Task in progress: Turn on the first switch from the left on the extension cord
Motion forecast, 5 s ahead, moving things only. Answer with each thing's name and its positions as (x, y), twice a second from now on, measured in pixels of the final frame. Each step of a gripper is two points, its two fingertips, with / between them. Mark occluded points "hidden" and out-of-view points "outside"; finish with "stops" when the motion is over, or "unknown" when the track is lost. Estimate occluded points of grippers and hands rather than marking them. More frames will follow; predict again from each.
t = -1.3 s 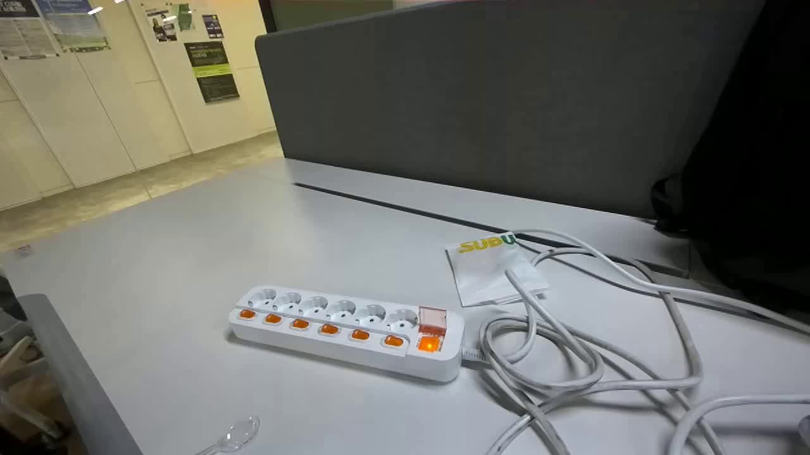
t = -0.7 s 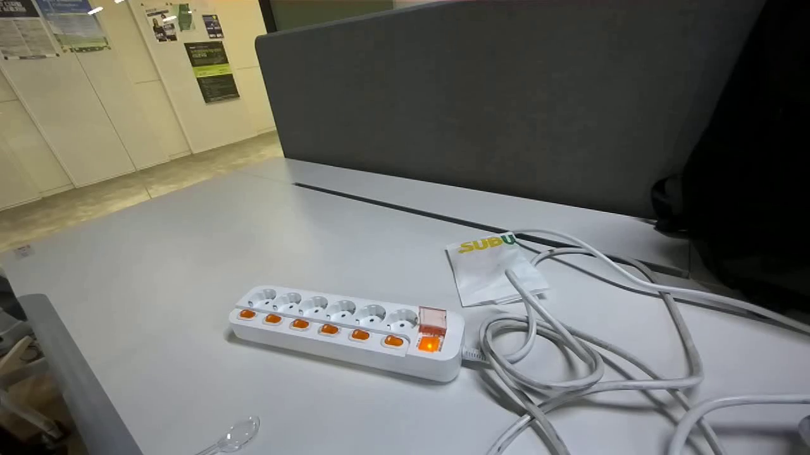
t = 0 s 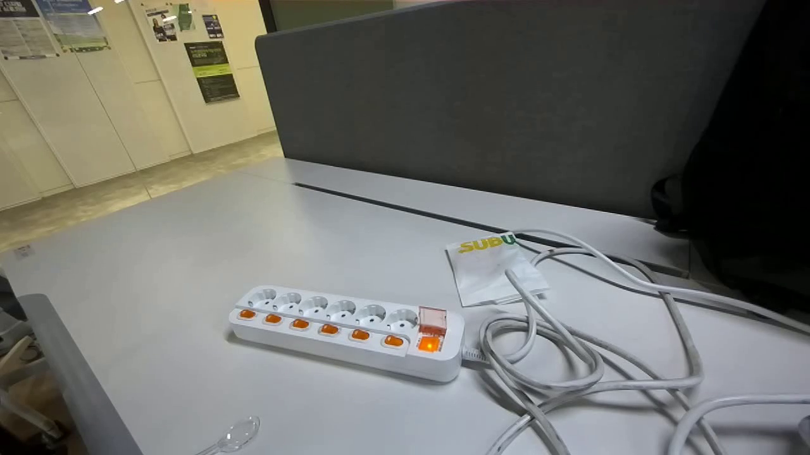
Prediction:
black robot gripper: outside outside (200, 196)/(195, 197) (202, 210)/(196, 212) (205, 230)/(198, 231) (205, 248)/(199, 249) (209, 267)/(203, 268) (222, 287)/(217, 287) (231, 295)/(226, 295) (236, 304)/(231, 304) (235, 310)/(230, 310)

